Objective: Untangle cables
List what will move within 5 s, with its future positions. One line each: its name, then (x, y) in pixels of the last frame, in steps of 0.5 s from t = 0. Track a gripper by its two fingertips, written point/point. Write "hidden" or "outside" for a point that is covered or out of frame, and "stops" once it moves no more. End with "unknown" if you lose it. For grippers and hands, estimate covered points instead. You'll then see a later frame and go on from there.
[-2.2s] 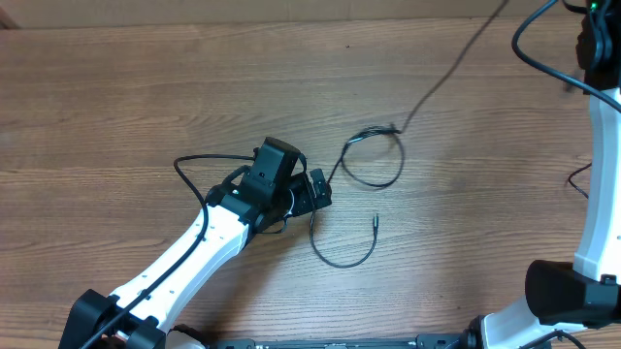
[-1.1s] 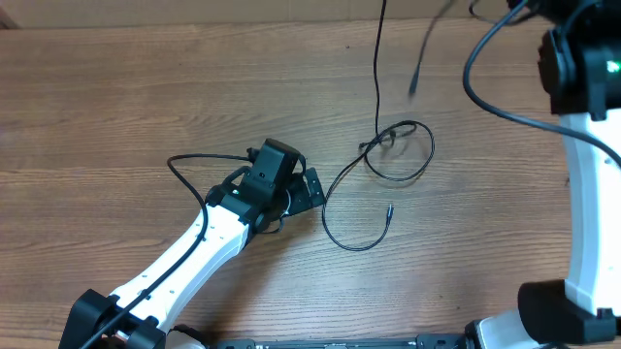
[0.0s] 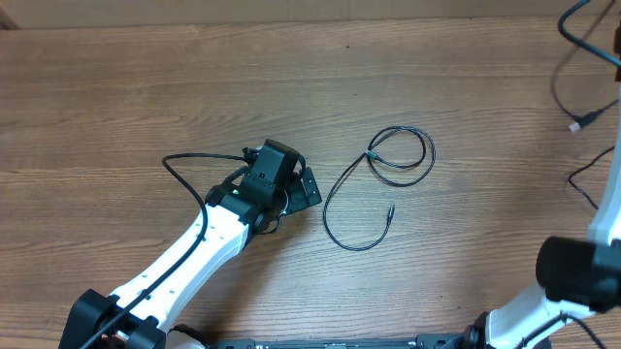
coiled black cable with silver plugs: (383, 177) (383, 177) (383, 177) (383, 177) (381, 177) (372, 174) (363, 172) (439, 123) (475, 108) stops
thin black USB cable: (579, 80) (580, 83) (569, 78) stops
robot's left gripper: (270, 202)/(312, 186) (271, 201)/(313, 186) (271, 200)/(313, 184) (272, 199)/(313, 184) (272, 199)/(313, 184) (272, 199)/(313, 184) (272, 199)/(313, 184) (272, 199)/(313, 184) (272, 199)/(313, 184) (272, 199)/(313, 184) (234, 184)/(279, 169)
robot's right gripper: outside (573, 40)/(573, 40) (525, 38)/(571, 49) (500, 43)/(547, 67) (421, 134)/(458, 162) (391, 177)/(420, 205) (398, 167)/(399, 167) (508, 84)/(508, 84) (503, 66)/(513, 71) (508, 37)/(556, 56) outside

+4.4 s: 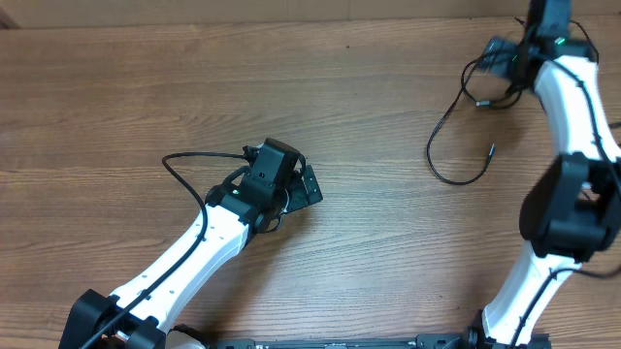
robot's left gripper: (272, 199)/(313, 184) (257, 187)/(300, 173) (119, 201)/(173, 175) (101, 245)/(162, 221) (115, 275)/(174, 254) stops
robot's right gripper: (492, 65)/(536, 83) outside outside (578, 29)/outside (581, 101)/outside (606, 222)/outside outside outside outside outside (510, 262)/(592, 235)

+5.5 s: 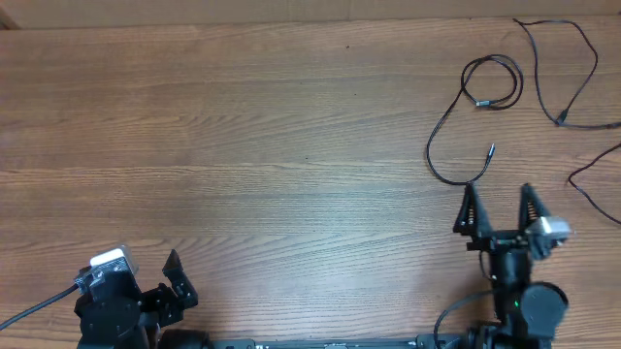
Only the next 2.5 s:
robot's left gripper: (116, 276)/(175, 254) (116, 276)/(175, 254) (111, 271)/(170, 248) (119, 221)/(175, 204) (150, 212)/(204, 207) (150, 207)/(204, 203)
robot's right gripper: (475, 186)/(527, 187) (471, 193)/(519, 200) stops

